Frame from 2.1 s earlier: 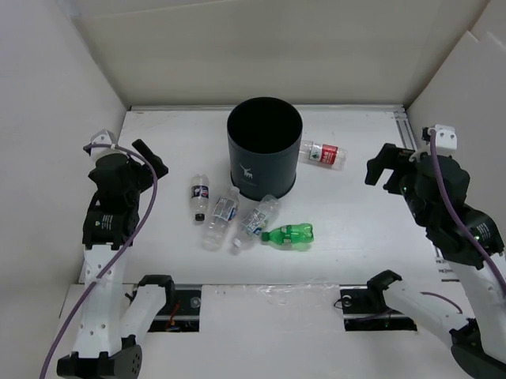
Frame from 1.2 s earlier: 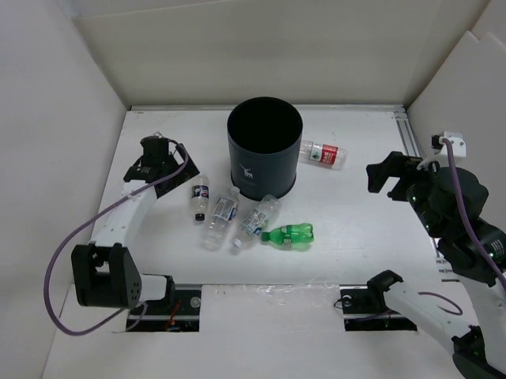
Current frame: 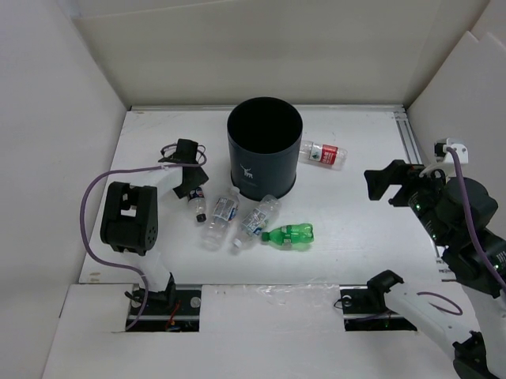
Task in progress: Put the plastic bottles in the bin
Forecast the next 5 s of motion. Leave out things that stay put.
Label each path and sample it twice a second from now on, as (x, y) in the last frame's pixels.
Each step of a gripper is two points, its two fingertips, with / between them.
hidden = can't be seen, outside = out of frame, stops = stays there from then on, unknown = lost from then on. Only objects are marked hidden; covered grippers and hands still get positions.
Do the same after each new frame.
small clear bottle with black cap and dark blue label: (196, 197) (188, 178) (198, 150) (219, 128) (238, 107) (259, 128) hidden hidden hidden hidden hidden
robot's left gripper: (187, 193)/(200, 184) (172, 171)/(186, 160) (198, 118)/(212, 115) (211, 117)/(221, 118) (198, 113)/(217, 108) (184, 134)/(207, 126) (179, 155)/(204, 145) (178, 164)/(204, 154) (178, 166)/(204, 157) stops
robot's right gripper: (367, 170)/(399, 170) (350, 168)/(378, 162) (226, 177)/(239, 161) (195, 158)/(204, 141) (210, 132)/(218, 124) (248, 106)/(272, 100) (314, 80)/(341, 90) (336, 115)/(350, 137) (324, 129)/(332, 153) (323, 146)/(329, 168) (333, 152)/(335, 161)

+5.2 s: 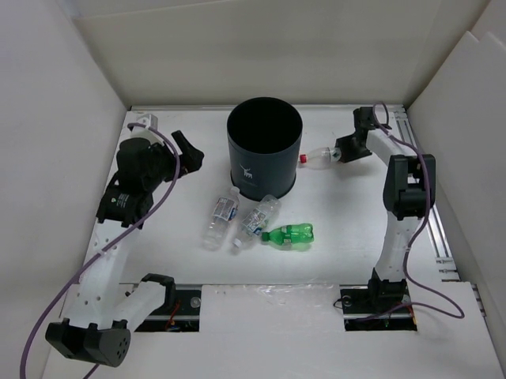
clear bottle with red cap and red label: (329, 156) (357, 112) (305, 90) (242, 102) (217, 98) (228, 86) (259, 94) (274, 131) (277, 143) (255, 147) (259, 147)
robot's left gripper: (174, 162)/(202, 153) (183, 111)/(211, 111) (211, 105)/(229, 122) (214, 111)/(231, 130) (229, 133)/(230, 136) (227, 96)/(234, 100) (269, 91)/(277, 96) (263, 86)/(279, 94) (208, 84)/(234, 82) (197, 140)/(223, 134) (194, 146)/(220, 143)
robot's right gripper: (338, 151)/(341, 160) (374, 105)/(378, 117) (311, 53)/(322, 58) (228, 109)/(236, 102) (200, 111)/(212, 98) (287, 142)/(316, 132) (308, 200)/(335, 194) (308, 220)/(335, 214) (292, 233)/(317, 221) (283, 223)/(307, 239) (299, 236)/(316, 255)

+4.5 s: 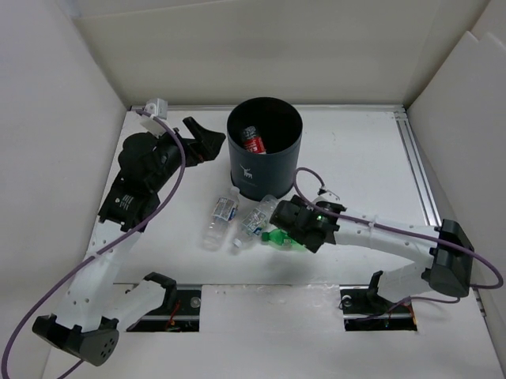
green plastic bottle: (288, 238) (287, 232) (286, 226) (285, 221) (287, 222) (288, 220) (301, 219) (283, 198) (250, 179) (233, 173) (231, 134)
robot's left gripper: (197, 140)/(223, 134) (194, 146)/(220, 143) (198, 151)/(225, 149) (199, 151)/(226, 149) (199, 151)/(226, 150) (195, 153)/(222, 152) (211, 161)/(235, 166) (234, 186)/(247, 197) (235, 186)/(246, 201) (240, 184)/(245, 192) (240, 145)/(248, 149)
robot's right gripper: (283, 223)/(307, 239) (299, 236)/(316, 255) (291, 232)/(310, 250) (294, 212)/(312, 232) (291, 201)/(305, 223) (292, 208)/(300, 221) (308, 214)/(319, 228) (279, 174)/(295, 175) (232, 165)/(248, 160) (209, 163)/(222, 158) (255, 142)/(278, 139)

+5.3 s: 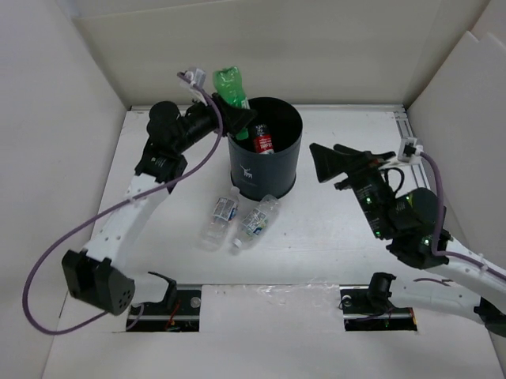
green plastic bottle: (234, 101) (266, 142) (276, 147) (274, 144) (274, 144) (274, 144) (274, 144) (274, 144) hidden (274, 144) hidden
clear bottle with white cap and blue-green label: (256, 221) (256, 221) (255, 222) (255, 220) (272, 227) (283, 203) (257, 192) (240, 176) (250, 131) (257, 82) (266, 119)
robot's left gripper: (244, 107)/(254, 110) (249, 96)/(272, 98) (208, 103)/(236, 102) (198, 150)/(225, 151) (205, 165)/(230, 170) (234, 197)/(248, 208) (241, 196)/(252, 207) (242, 194)/(248, 199) (244, 129)/(255, 134) (255, 90)/(272, 94) (237, 92)/(262, 96)
robot's right gripper: (309, 143)/(332, 143) (288, 183)/(317, 184) (259, 203)/(285, 212) (254, 206)/(277, 217) (269, 210)/(282, 218) (287, 182)/(303, 191) (250, 173)/(267, 178) (228, 162)/(247, 167) (274, 144)/(300, 157) (328, 160)/(354, 174) (323, 165)/(350, 177)

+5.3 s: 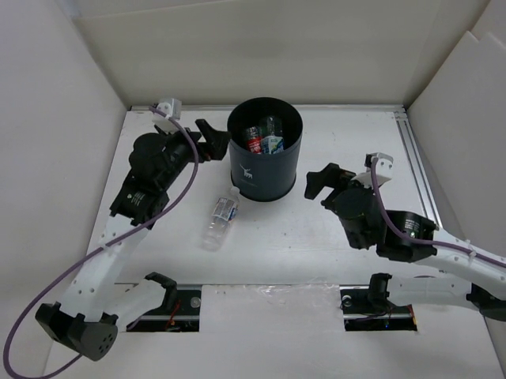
clear bottle with white cap and blue-orange label: (221, 218) (222, 218) (229, 223) (238, 235) (253, 212) (269, 179) (281, 145) (285, 108) (260, 122) (250, 141) (252, 141)
robot's left gripper: (203, 133)/(231, 133) (214, 196)/(238, 192) (223, 206)/(246, 202) (241, 219)/(251, 219) (262, 198)/(276, 199) (276, 165)/(290, 169) (274, 151)/(301, 161) (199, 118)/(226, 103) (187, 133)/(217, 120) (194, 147)/(228, 138) (159, 173)/(192, 165)
robot's right gripper: (310, 172)/(340, 180) (319, 181)/(347, 186) (325, 183)/(352, 188) (321, 187)/(348, 191) (308, 209)/(330, 202) (263, 221)/(280, 204) (249, 203)/(265, 191) (257, 126)/(278, 120) (250, 127)/(276, 120) (271, 122)/(302, 116) (343, 162)/(377, 157)

